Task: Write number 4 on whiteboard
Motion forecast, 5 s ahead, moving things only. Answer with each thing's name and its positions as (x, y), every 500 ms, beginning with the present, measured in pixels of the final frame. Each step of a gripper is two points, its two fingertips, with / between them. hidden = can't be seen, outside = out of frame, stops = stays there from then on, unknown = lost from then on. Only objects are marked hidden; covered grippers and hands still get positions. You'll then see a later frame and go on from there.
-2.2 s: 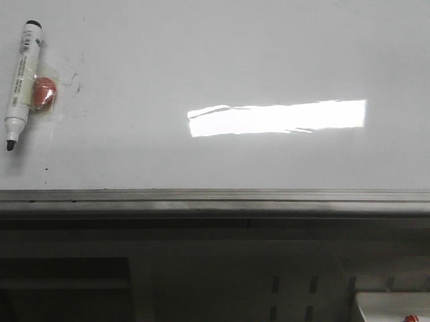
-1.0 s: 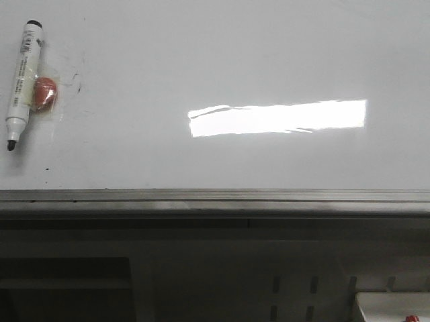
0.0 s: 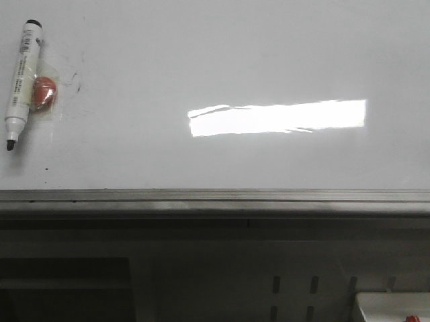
white marker with taped red magnet: (26, 85) (26, 85) (37, 83) (48, 81) (85, 70) (94, 59) (96, 62) (106, 44) (125, 3) (127, 34) (130, 64)
robot's left gripper: outside outside outside/(36, 99) (55, 114)/(64, 112) (79, 70)/(84, 79) (88, 71)/(91, 85) (89, 71)/(92, 84) (26, 35)/(55, 77) outside outside outside
robot's right gripper: outside outside outside outside (373, 38)/(381, 41) (148, 8)/(196, 17) (137, 35)/(157, 36) (147, 21)/(162, 21) outside outside (154, 52)/(165, 51)

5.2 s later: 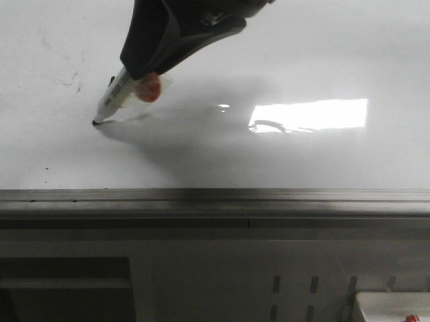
white marker with taped red magnet: (131, 76) (139, 79) (147, 81) (145, 82) (98, 77) (51, 71) (32, 68) (13, 66) (19, 89) (26, 113) (27, 117)
robot's left gripper: outside outside outside outside outside/(5, 30) (47, 53)/(68, 101) (59, 68)/(63, 80) (28, 109)/(37, 108) (46, 138)/(55, 133) (37, 126)/(66, 110) outside
robot's right gripper: (149, 59)/(160, 57) (211, 57)/(221, 55) outside (176, 101)/(187, 98) (120, 54)/(134, 52) (72, 39)/(91, 38) (66, 24)/(85, 24) outside outside outside outside

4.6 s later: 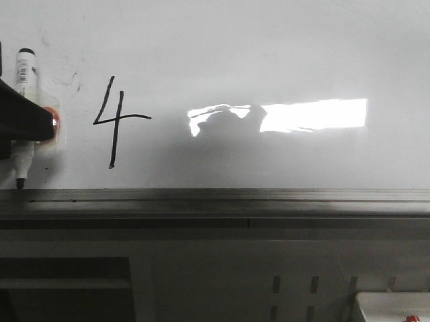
robot's left gripper: (36, 126)/(66, 110) outside outside outside outside outside outside stops

